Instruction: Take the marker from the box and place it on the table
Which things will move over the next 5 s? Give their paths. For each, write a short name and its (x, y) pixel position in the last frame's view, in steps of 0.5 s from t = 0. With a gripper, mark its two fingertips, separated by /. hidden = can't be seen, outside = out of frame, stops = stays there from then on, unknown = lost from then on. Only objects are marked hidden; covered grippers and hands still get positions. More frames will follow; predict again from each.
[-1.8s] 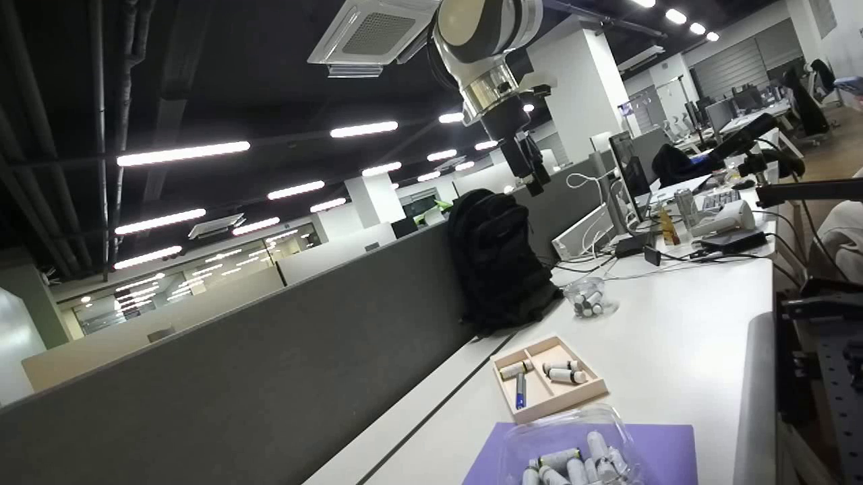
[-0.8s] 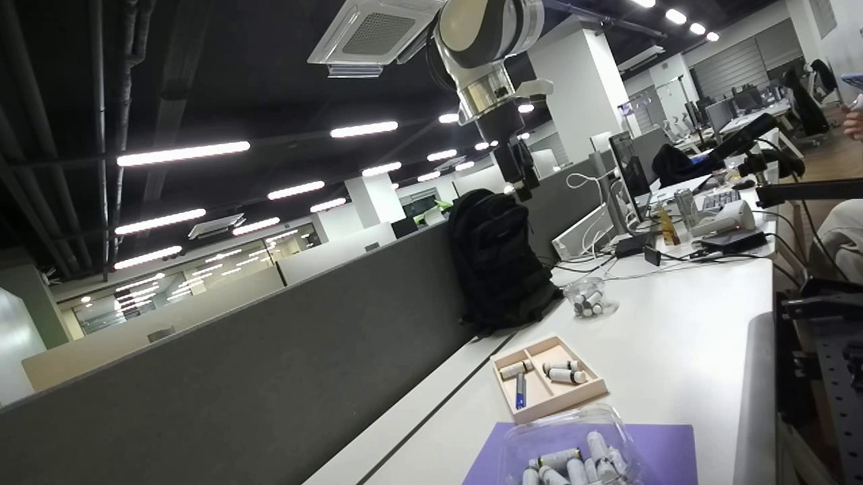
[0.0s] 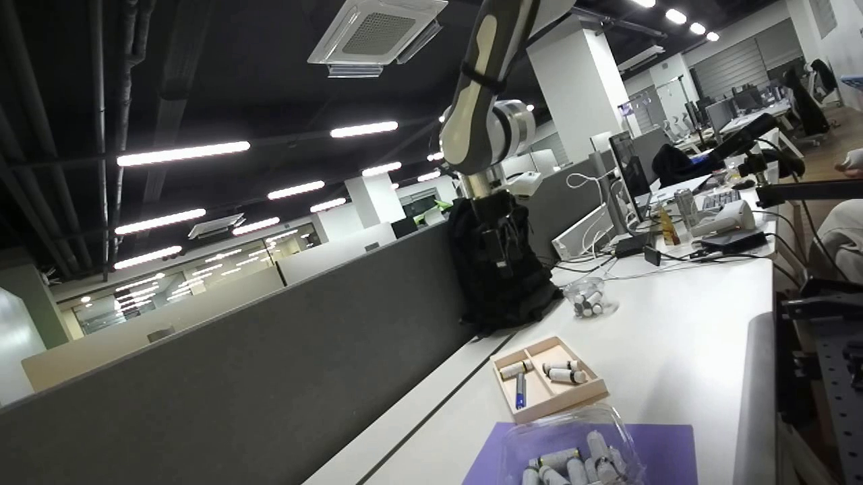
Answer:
gripper: (515, 258)/(508, 273) (514, 289)/(507, 306) (514, 298)/(508, 313) (520, 307)/(528, 321) (512, 337)/(534, 343) (507, 343)/(531, 346) (507, 344)/(531, 346) (491, 360)/(517, 367) (494, 373)/(521, 384) (511, 374)/(537, 387) (514, 375)/(540, 389)

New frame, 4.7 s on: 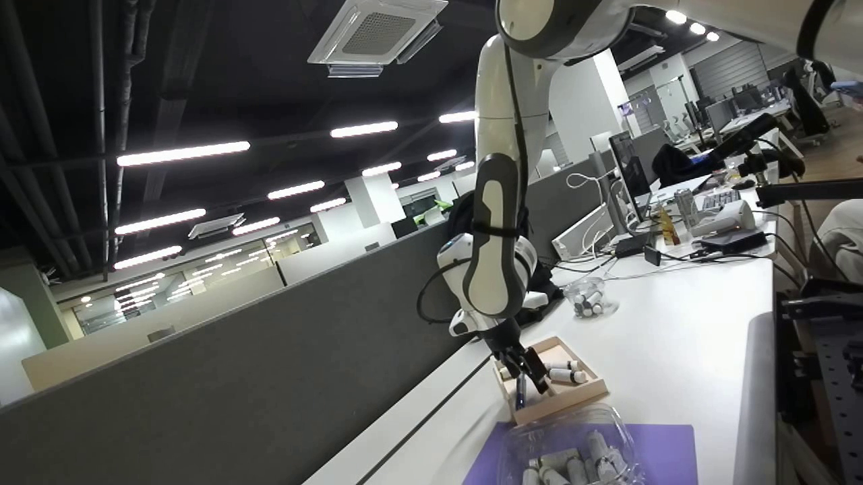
blue-capped marker: (520, 389) (520, 389) (520, 389) (520, 389) (520, 390) (513, 387) (499, 378) (491, 375) (487, 406) (491, 433) (486, 444)
gripper: (516, 375)/(542, 388) (512, 375)/(537, 389) (516, 380)/(541, 394) (507, 377)/(533, 391) (511, 383)/(531, 393) (515, 388)/(523, 391) (498, 371)/(506, 373) (492, 371)/(500, 373) (490, 402)/(499, 403) (495, 430)/(504, 432) (477, 441)/(485, 444)

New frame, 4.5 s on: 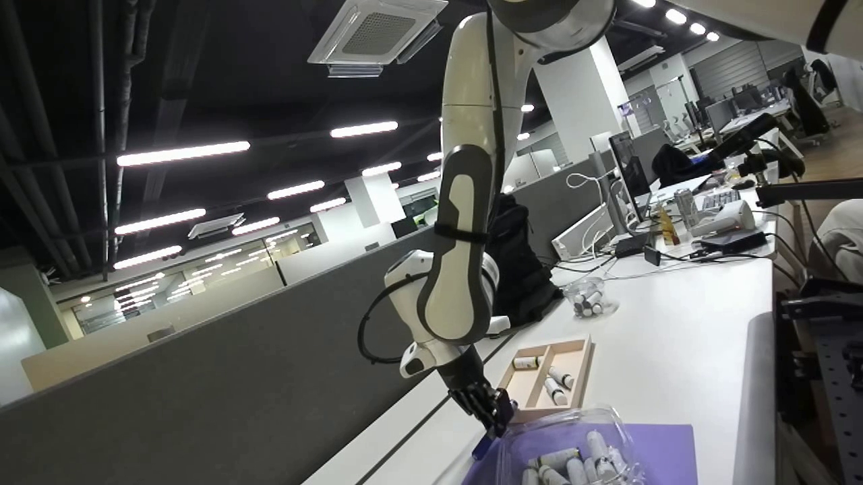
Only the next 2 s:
blue-capped marker: (491, 435) (485, 445) (479, 454) stops
gripper: (494, 430)/(503, 433) (476, 442)/(484, 445) (475, 454)/(486, 457) (463, 445)/(492, 454) (439, 404)/(470, 415)

